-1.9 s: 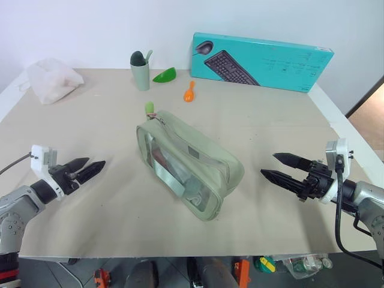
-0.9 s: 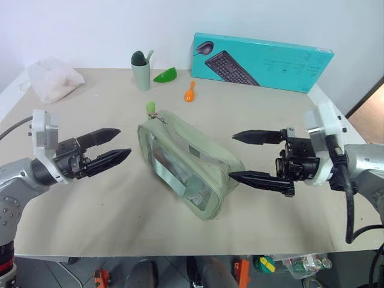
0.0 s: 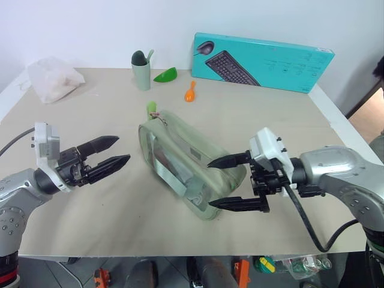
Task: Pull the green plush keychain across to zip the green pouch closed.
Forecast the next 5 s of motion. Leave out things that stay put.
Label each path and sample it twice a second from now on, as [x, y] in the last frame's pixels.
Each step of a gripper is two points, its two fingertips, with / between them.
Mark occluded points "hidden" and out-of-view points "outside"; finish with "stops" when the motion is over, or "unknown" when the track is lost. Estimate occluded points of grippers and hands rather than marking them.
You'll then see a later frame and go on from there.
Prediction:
green zippered pouch: [190, 164] [191, 157] [200, 145] [198, 137] [201, 138] [209, 141] [211, 143] [220, 150] stops
green plush keychain: [151, 112] [152, 113] [151, 117] [139, 121] [145, 119] [154, 120] [158, 120] [169, 121] stops
left gripper: [119, 138]/[131, 155] [119, 140]/[130, 157] [118, 139]/[130, 156] [116, 141]/[127, 157] [114, 141]/[126, 158] [117, 139]/[128, 156] [118, 140]/[129, 157] [118, 139]/[129, 156] [127, 141]/[137, 157] [135, 142]/[143, 165] [131, 142]/[141, 163]
right gripper: [207, 166]/[208, 203] [210, 165]/[207, 184] [224, 152]/[220, 159] [222, 138]/[217, 144] [227, 140]/[222, 145] [235, 135]/[229, 150] [230, 127]/[229, 152] [257, 119]/[254, 144] [225, 122]/[229, 153] [223, 134]/[224, 159] [225, 139]/[221, 150]

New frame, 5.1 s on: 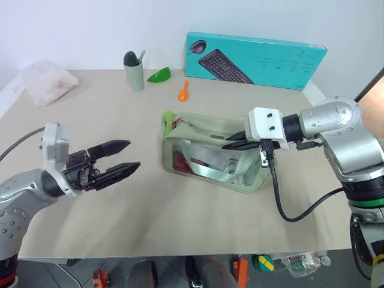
green zippered pouch: [217, 151] [194, 146] [187, 147] [182, 152] stops
green plush keychain: [168, 123] [142, 124] [137, 126] [127, 133] [128, 133] [128, 133] [127, 133] [128, 133] [127, 134] [129, 133] [136, 126]
left gripper: [131, 142]/[141, 163] [110, 136]/[121, 153] [110, 136]/[121, 152] [110, 134]/[122, 151] [115, 135]/[126, 152] [128, 135]/[136, 157] [129, 131]/[138, 152] [102, 122]/[117, 129] [107, 135]/[120, 139] [125, 134]/[132, 138] [133, 125]/[136, 128]
right gripper: [225, 140]/[221, 148] [201, 134]/[198, 142] [196, 138]/[191, 147] [191, 143]/[188, 151] [200, 102]/[203, 138] [241, 129]/[241, 159] [232, 140]/[228, 160] [232, 144]/[226, 152] stops

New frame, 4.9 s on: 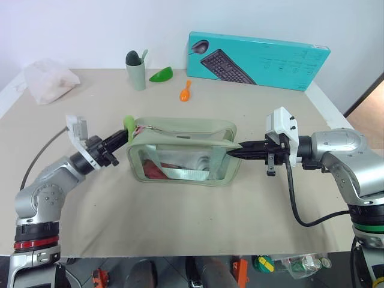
green zippered pouch: [183, 151] [183, 151] [183, 151] [181, 151] [181, 151] [182, 152] [187, 153] [190, 153] [190, 153] [190, 153] [194, 151]
green plush keychain: [130, 130] [157, 112] [172, 125] [168, 124] [169, 125] [169, 125] [174, 125] [179, 125] [182, 123] [184, 119] [226, 98]
left gripper: [128, 129]/[131, 132] [153, 108]/[156, 111] [158, 107]/[169, 119] [122, 116]/[130, 128] [133, 140]/[142, 153] [136, 145]/[140, 148] [140, 144]/[144, 146] [143, 143]/[147, 146] stops
right gripper: [232, 145]/[226, 152] [231, 145]/[226, 152] [231, 145]/[226, 152] [229, 145]/[223, 152] [229, 145]/[223, 152] [229, 146]/[224, 153] [242, 97]/[236, 126] [200, 89]/[190, 113] [190, 97]/[181, 114] [189, 102]/[185, 111] [231, 87]/[229, 91]

